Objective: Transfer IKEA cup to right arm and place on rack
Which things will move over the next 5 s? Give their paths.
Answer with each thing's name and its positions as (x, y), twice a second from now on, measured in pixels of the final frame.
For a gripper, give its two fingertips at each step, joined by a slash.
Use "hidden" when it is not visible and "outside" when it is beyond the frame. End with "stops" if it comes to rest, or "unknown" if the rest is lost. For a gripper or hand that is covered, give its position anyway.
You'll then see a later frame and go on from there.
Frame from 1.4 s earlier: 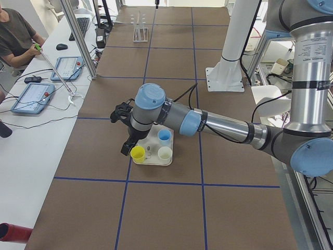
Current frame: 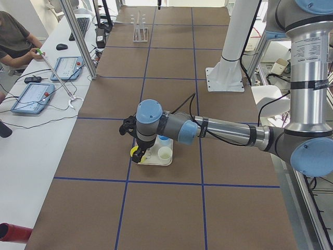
cream white cup: (165, 154) (165, 154) (165, 154) (165, 154) (165, 154) (165, 154) (163, 144) (158, 123) (152, 102) (151, 80) (156, 62)
robot's left gripper: (139, 160)/(150, 146) (143, 162)/(154, 149) (150, 164)/(161, 151) (155, 168)/(165, 155) (157, 168)/(165, 159) (160, 165)/(163, 160) (158, 156)/(158, 156) (144, 146)/(144, 145) (144, 111)/(144, 111) (150, 81)/(151, 80) (160, 64)/(160, 64)
robot's right gripper: (160, 11)/(159, 7) (161, 11)/(160, 7) (161, 11)/(161, 8) (161, 11)/(161, 8) (162, 12)/(161, 8) (162, 12)/(162, 8) (162, 12)/(161, 8) (161, 15)/(160, 11) (161, 22)/(159, 20) (161, 31)/(161, 30) (161, 38)/(162, 39)

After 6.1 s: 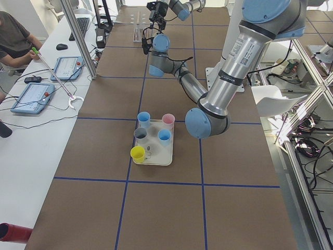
cream white cup: hidden hidden hidden (150, 25) (151, 24) (151, 23) (152, 23) (152, 23) (152, 22) (151, 20) (151, 17)
robot's left gripper: (160, 45)/(160, 45) (156, 37)/(156, 36) (154, 32)/(154, 31) (154, 30)/(154, 29) (155, 29)/(155, 28) (156, 29)/(156, 29) (156, 29)/(156, 29) (156, 30)/(155, 29) (157, 34)/(154, 24) (157, 36)/(153, 25) (155, 38)/(152, 27)
robot's right gripper: (151, 29)/(158, 35) (144, 23)/(154, 32) (143, 21)/(154, 30) (143, 21)/(154, 30) (143, 21)/(154, 30) (144, 20)/(154, 29) (144, 20)/(154, 29) (146, 22)/(153, 29) (145, 21)/(153, 28) (144, 21)/(150, 27) (146, 16)/(149, 20)

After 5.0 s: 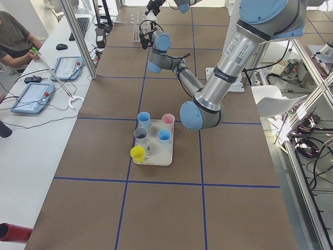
cream white cup: (151, 17) (149, 16) (148, 14) (147, 15) (145, 17) (145, 18) (144, 19) (144, 20) (143, 21) (143, 23) (143, 24)
robot's right gripper: (146, 16)/(149, 19) (147, 10)/(150, 11) (149, 8)/(150, 6) (144, 14)/(146, 10) (144, 15)/(146, 12) (143, 17)/(145, 13) (143, 16)/(144, 12) (142, 17)/(143, 13) (141, 18)/(142, 14) stops

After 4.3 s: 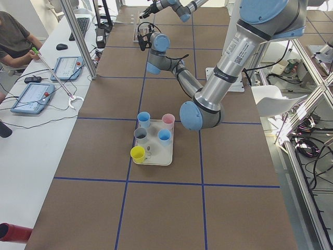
robot's left gripper: (153, 41)/(150, 30) (153, 41)/(150, 30) (153, 40)/(150, 29) (152, 40)/(150, 29) (145, 57)/(146, 45) (147, 88)/(150, 78) (162, 122)/(165, 112) (167, 135)/(170, 125) (165, 141)/(167, 131) (161, 144)/(163, 134) (162, 144)/(164, 135)
robot's right gripper: (140, 18)/(142, 15) (140, 20)/(142, 16) (140, 20)/(142, 17) (141, 21)/(144, 17) (147, 22)/(149, 18) (156, 21)/(158, 16) stops

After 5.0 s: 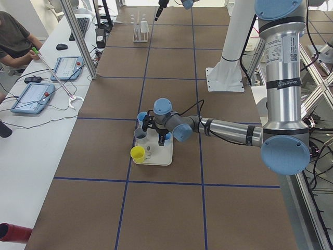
light blue cup: (164, 137) (162, 135) (159, 134) (158, 117) (156, 84) (155, 51) (156, 39) (158, 29) (159, 25) (161, 21) (162, 18)
robot's left gripper: (162, 144)/(164, 135) (163, 144)/(164, 139) (161, 140)/(161, 139) (154, 123)/(154, 123) (152, 83)/(152, 82) (159, 55)/(158, 54) (158, 40)/(158, 39) (161, 34)/(161, 34) (163, 30)/(162, 30) (163, 26)/(163, 25) (165, 25)/(165, 24)
robot's right gripper: (156, 21)/(158, 18) (156, 21)/(158, 18) (156, 21)/(158, 18) (156, 21)/(158, 18) (155, 21)/(157, 18) (155, 23)/(157, 21) (153, 22)/(158, 25) (156, 15)/(162, 23) (158, 9)/(165, 21) stops

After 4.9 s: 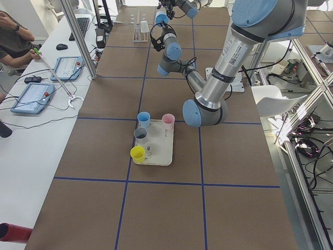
light blue cup: (162, 18) (163, 17) (164, 16) (164, 16) (164, 16) (164, 15) (159, 12) (154, 8) (151, 8) (149, 13) (148, 16)
robot's left gripper: (164, 25)/(164, 24) (165, 23)/(165, 23) (166, 23)/(166, 22) (166, 23)/(166, 23) (168, 24)/(165, 19) (168, 27)/(163, 18) (166, 30)/(161, 20) (165, 32)/(160, 22) stops
robot's right gripper: (158, 10)/(165, 21) (158, 10)/(165, 22) (159, 10)/(165, 22) (158, 10)/(165, 21) (158, 12)/(163, 21) (159, 12)/(164, 20) (153, 10)/(156, 16) (150, 6)/(152, 7) (148, 4)/(151, 2) (147, 10)/(149, 8) (146, 14)/(148, 12)

